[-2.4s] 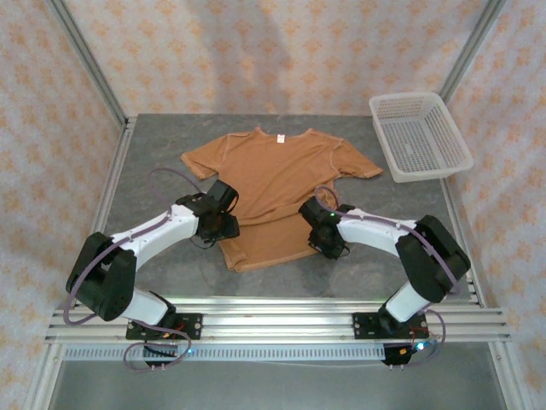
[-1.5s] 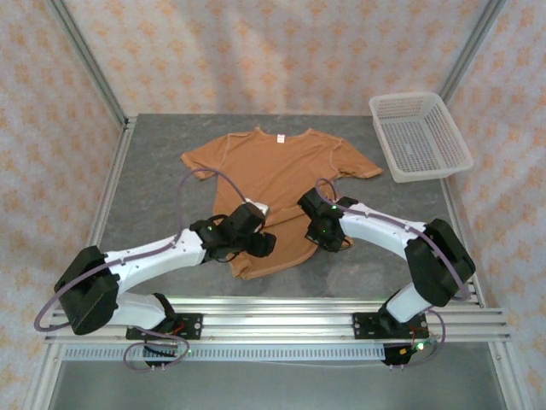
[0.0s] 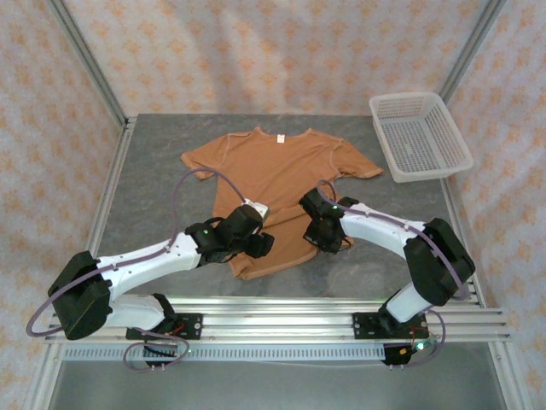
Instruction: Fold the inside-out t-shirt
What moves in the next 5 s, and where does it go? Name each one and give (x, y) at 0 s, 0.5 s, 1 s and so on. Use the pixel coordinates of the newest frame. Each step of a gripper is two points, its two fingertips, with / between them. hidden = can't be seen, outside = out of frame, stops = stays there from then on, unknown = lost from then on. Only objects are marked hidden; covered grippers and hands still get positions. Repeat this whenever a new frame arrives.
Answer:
orange-brown t-shirt: (280, 192) (278, 191) (277, 191) (279, 193) (281, 193) (286, 188) (288, 185) (288, 185) (288, 184) (295, 171) (295, 174)
robot's left gripper: (251, 232)/(269, 239) (265, 240)/(284, 257) (279, 233)/(299, 251) (267, 217)/(282, 227) (244, 220)/(245, 221) (296, 203)/(297, 203) (320, 200)/(321, 200) (320, 187)/(321, 187) (317, 180)/(318, 180) (328, 158)/(328, 158) (322, 158)/(323, 158)
robot's right gripper: (318, 244)/(318, 244) (316, 232)/(316, 232) (318, 219)/(318, 219) (337, 210)/(337, 210) (345, 205)/(345, 205) (370, 190)/(370, 190) (361, 199)/(367, 203) (326, 243)/(326, 243) (307, 205)/(307, 205) (284, 147)/(294, 162) (279, 158)/(285, 168)

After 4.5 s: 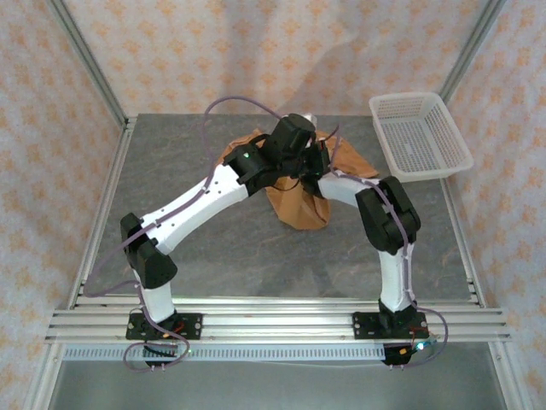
orange-brown t-shirt: (295, 171) (295, 174) (288, 178) (287, 187) (299, 199) (306, 206) (307, 205) (307, 206) (307, 207) (306, 207) (297, 204)
robot's left gripper: (328, 158)/(328, 158) (322, 158)/(323, 158) (290, 151)/(290, 151) (234, 153)/(235, 153) (229, 181)/(229, 181) (271, 189)/(286, 189) (312, 201)/(333, 206) (323, 190)/(323, 190) (292, 188)/(293, 188) (295, 188)/(295, 187) (272, 167)/(273, 167)
robot's right gripper: (284, 147)/(294, 162) (279, 157)/(286, 168) (288, 173)/(288, 173) (305, 161)/(305, 162) (336, 158)/(336, 158) (324, 180)/(324, 180) (324, 179)/(324, 179) (327, 183)/(327, 183) (332, 181)/(342, 192) (319, 198)/(330, 208) (336, 169)/(336, 169)

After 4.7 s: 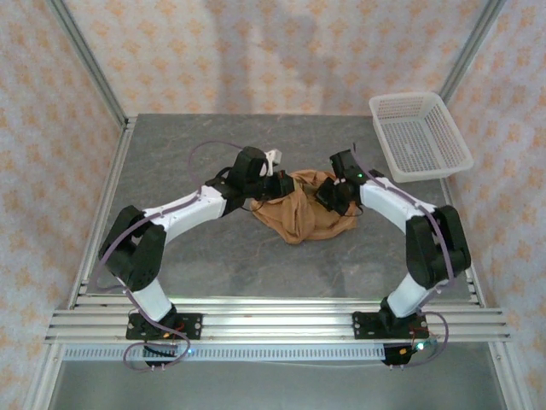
orange-brown t-shirt: (305, 207) (291, 203) (277, 199) (263, 196) (299, 181) (296, 199) (295, 203) (285, 182) (295, 200) (297, 204) (296, 204)
robot's left gripper: (295, 185)/(295, 185) (261, 165)/(261, 165) (264, 171)/(265, 171) (260, 178)/(260, 178) (245, 170)/(246, 170) (260, 185)/(260, 184) (268, 181)/(268, 181) (241, 156)/(241, 155) (255, 177)/(256, 176) (267, 172)/(267, 172) (266, 173)/(266, 173)
robot's right gripper: (320, 202)/(320, 202) (364, 163)/(364, 163) (304, 166)/(316, 181) (280, 184)/(281, 184) (349, 164)/(349, 164) (346, 190)/(354, 201) (289, 202)/(303, 210) (320, 172)/(320, 172) (354, 223)/(358, 227) (307, 204)/(315, 208) (297, 199)/(302, 203)

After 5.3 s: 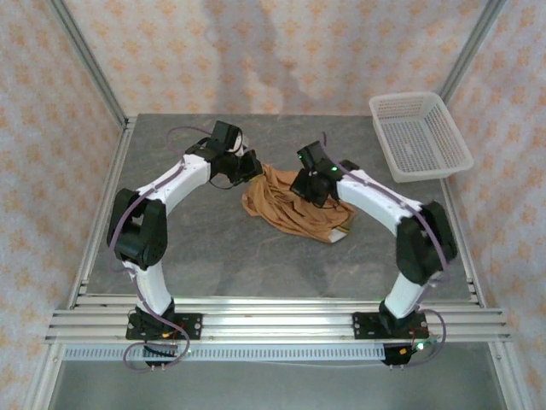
orange-brown t-shirt: (296, 204) (293, 196) (293, 201) (292, 202) (293, 203) (296, 203) (295, 198) (286, 188) (277, 177) (278, 187) (278, 197)
robot's left gripper: (261, 173)/(262, 173) (260, 174)/(261, 173) (264, 179)/(265, 178) (258, 180)/(264, 176) (237, 194)/(244, 189) (239, 206)/(247, 200) (246, 193)/(246, 192) (167, 134)/(167, 134) (150, 119)/(150, 119) (186, 156)/(197, 146) (231, 184)/(247, 180)
robot's right gripper: (300, 192)/(300, 192) (320, 163)/(320, 163) (325, 167)/(333, 173) (294, 199)/(304, 203) (296, 197)/(296, 197) (320, 167)/(320, 167) (340, 164)/(340, 164) (396, 140)/(396, 140) (389, 142)/(389, 142) (365, 172)/(370, 180) (329, 198)/(336, 203)

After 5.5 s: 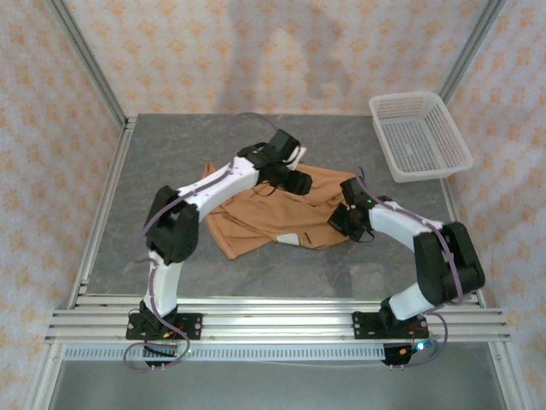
robot's left gripper: (290, 183)/(306, 188) (310, 188)/(323, 201) (317, 193)/(318, 193) (316, 177)/(316, 177) (311, 169)/(311, 169) (315, 174)/(316, 174) (304, 166)/(304, 166) (299, 162)/(299, 162) (271, 185)/(286, 185) (280, 180)/(293, 179) (290, 180)/(290, 180)
robot's right gripper: (337, 227)/(337, 227) (361, 227)/(361, 227) (358, 224)/(358, 224) (334, 208)/(334, 208) (345, 209)/(345, 209) (324, 194)/(330, 201) (326, 189)/(326, 189) (344, 205)/(345, 207) (316, 188)/(322, 192) (305, 182)/(314, 187) (324, 191)/(324, 191)

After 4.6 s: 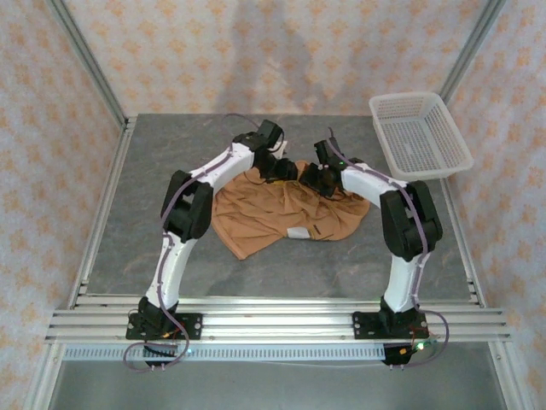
robot's left gripper: (284, 180)/(294, 179) (290, 176)/(290, 176) (304, 197)/(304, 197) (303, 200)/(303, 200) (295, 204)/(296, 204) (297, 215)/(297, 215) (296, 220)/(296, 220) (296, 220)/(296, 220) (296, 220)/(296, 220) (295, 204)/(295, 204) (298, 194)/(298, 194)
robot's right gripper: (304, 182)/(312, 187) (334, 192)/(334, 192) (340, 213)/(345, 216) (313, 210)/(313, 210) (322, 198)/(334, 207) (314, 204)/(332, 217) (319, 213)/(323, 216) (311, 206)/(320, 212) (321, 208)/(321, 208) (326, 189)/(326, 189) (332, 197)/(332, 197)

